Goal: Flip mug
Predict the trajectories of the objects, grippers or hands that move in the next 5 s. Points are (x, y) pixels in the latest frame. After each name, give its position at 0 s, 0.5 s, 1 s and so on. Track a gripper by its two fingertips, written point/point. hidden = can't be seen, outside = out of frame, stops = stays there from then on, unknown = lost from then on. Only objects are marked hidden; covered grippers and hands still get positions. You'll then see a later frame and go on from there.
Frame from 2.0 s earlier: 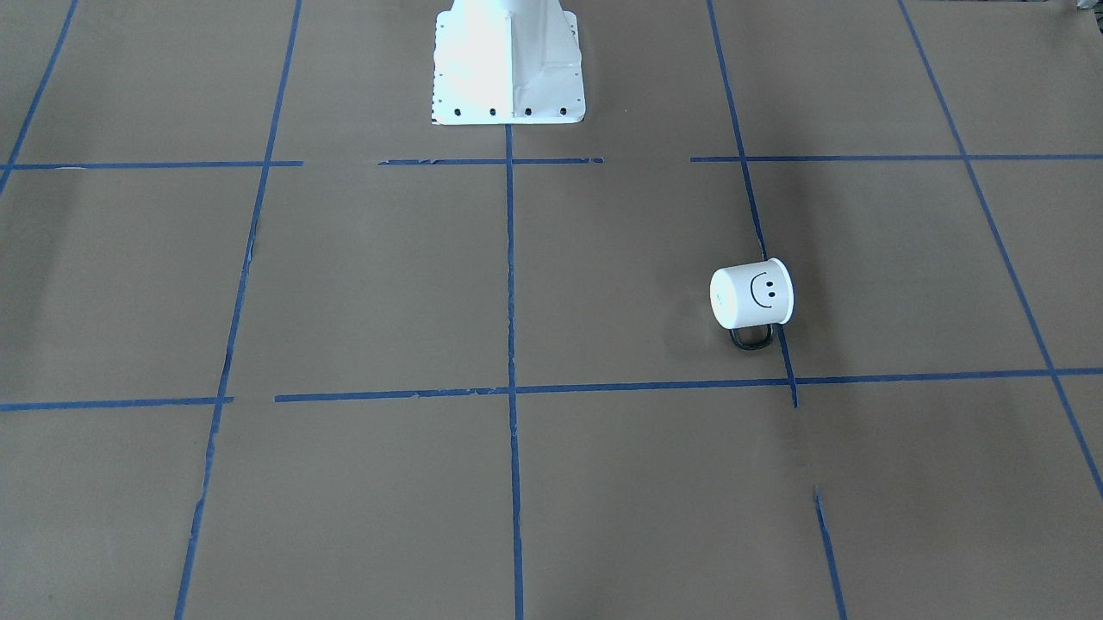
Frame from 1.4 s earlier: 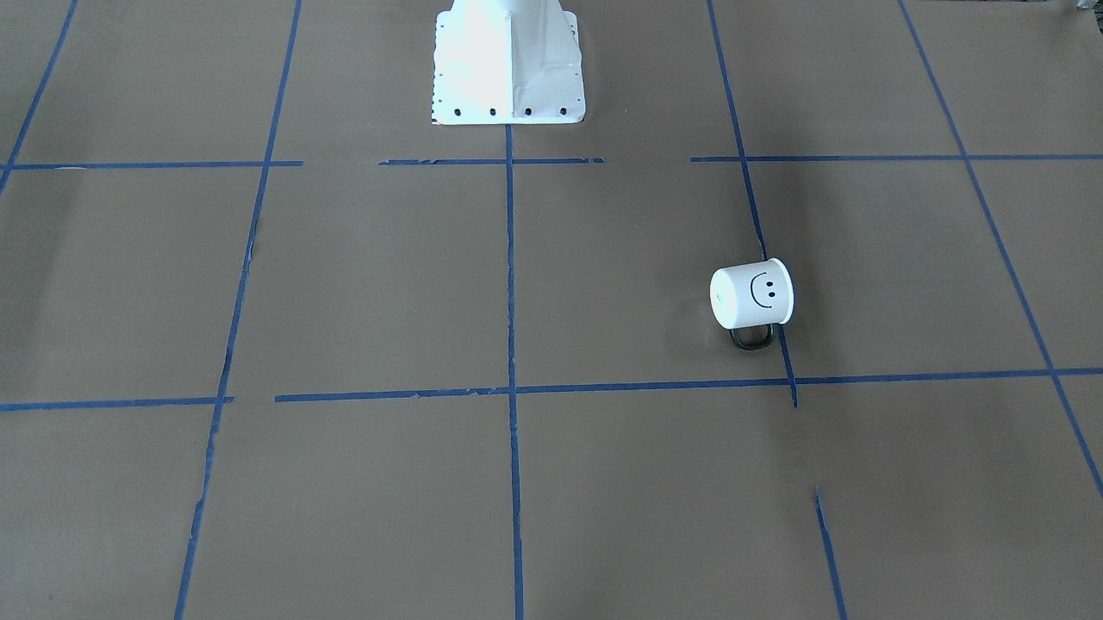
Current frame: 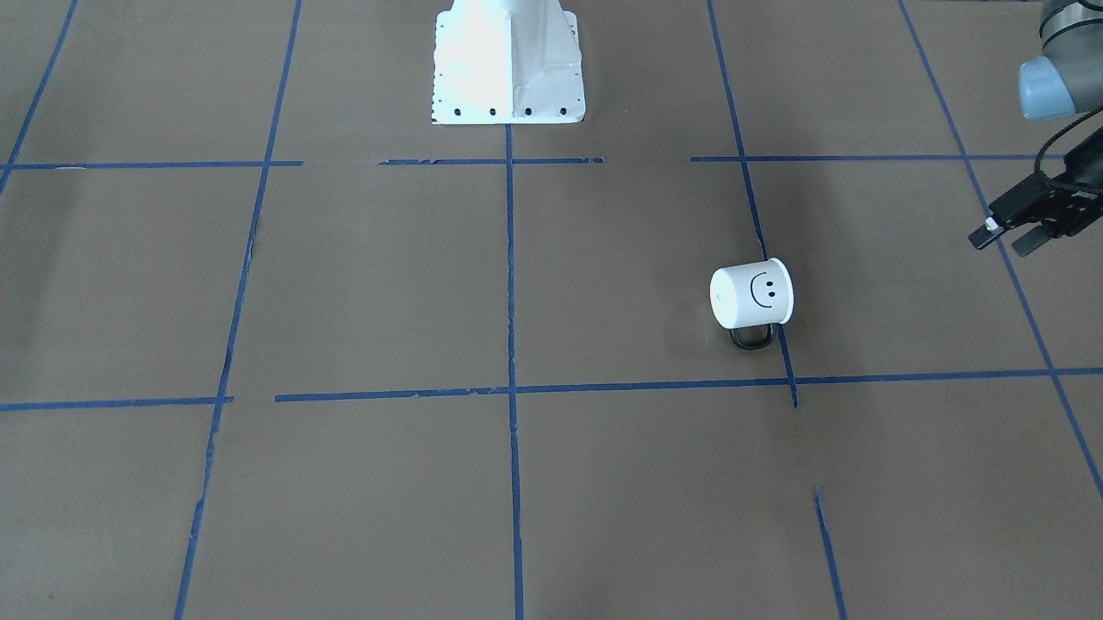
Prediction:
white smiley mug with black handle: (751, 298) (751, 298) (751, 298) (751, 298) (751, 298) (751, 297) (751, 297) (755, 298) (763, 303) (818, 303) (891, 300)
robot's left gripper: (1019, 252)/(977, 246) (921, 276)/(899, 272) (851, 295)/(842, 286) (817, 286)/(819, 270) (769, 275)/(767, 257) (759, 277)/(754, 257) (770, 293)/(767, 274) (761, 303)/(758, 286) (756, 304)/(755, 298) (778, 297)/(779, 296) (882, 294)/(881, 293)

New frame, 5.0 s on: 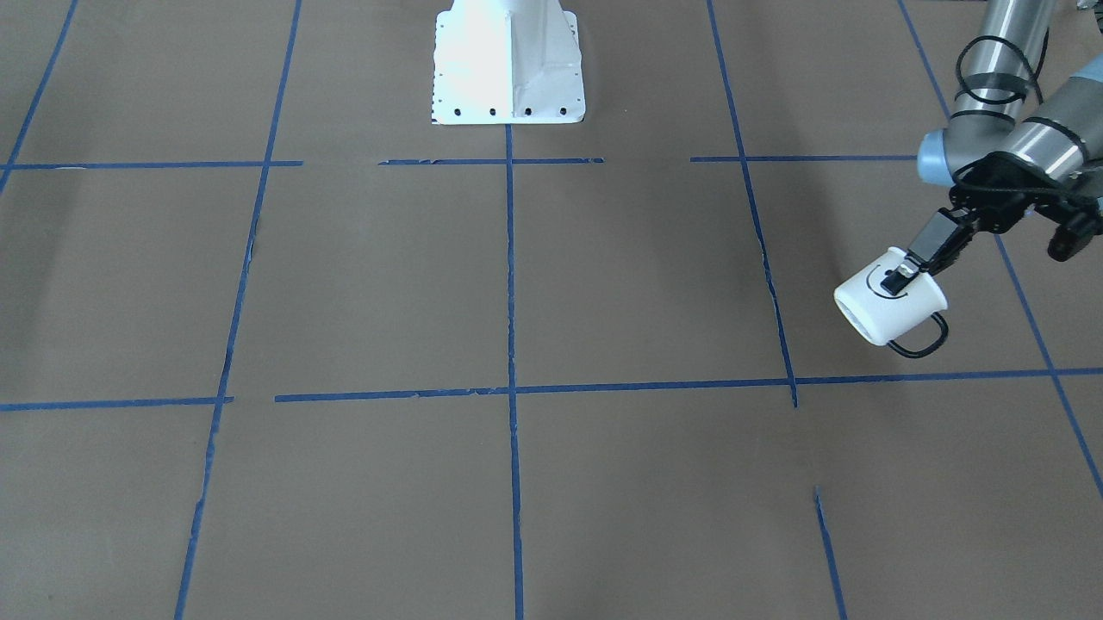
white smiley mug with black handle: (891, 300) (1001, 292) (947, 308) (857, 324) (714, 314) (572, 305) (534, 298) (517, 293) stops
robot's left gripper: (882, 294)/(881, 293) (997, 288)/(996, 287) (972, 290)/(970, 290) (823, 332)/(820, 333) (639, 317)/(635, 318) (531, 309)/(528, 310) (494, 307)/(490, 307) (489, 304)/(486, 305) (494, 304)/(484, 307) (520, 299)/(462, 313) (588, 288)/(520, 301)

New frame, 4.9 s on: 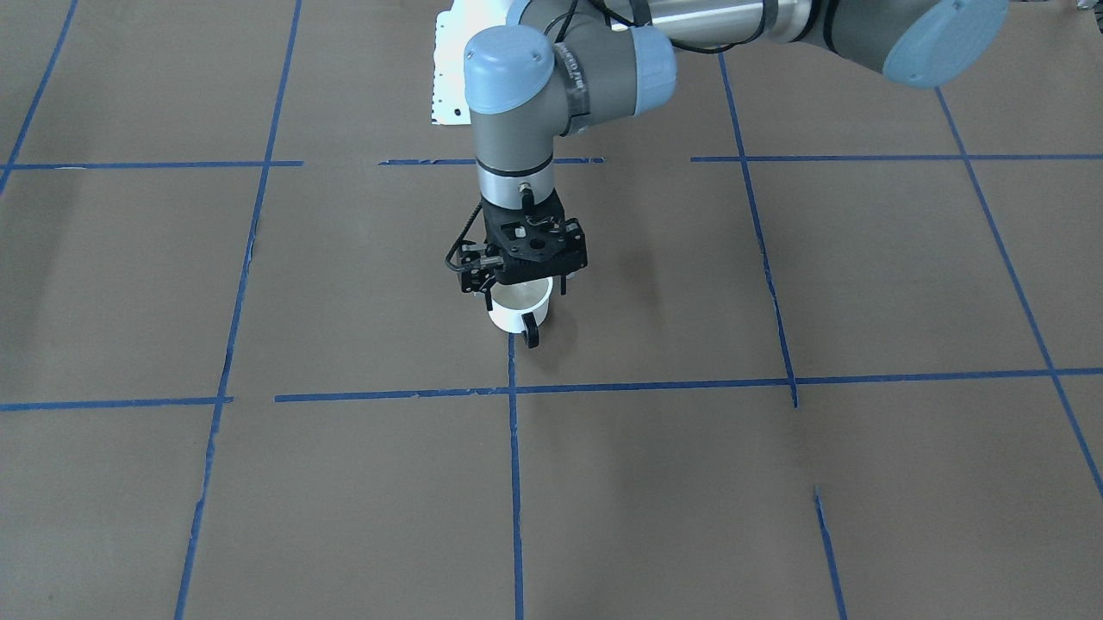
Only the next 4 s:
robot's left gripper: (558, 294)/(492, 308) (699, 274)/(625, 283) (931, 269)/(846, 270) outside/(1075, 235) outside outside outside outside outside

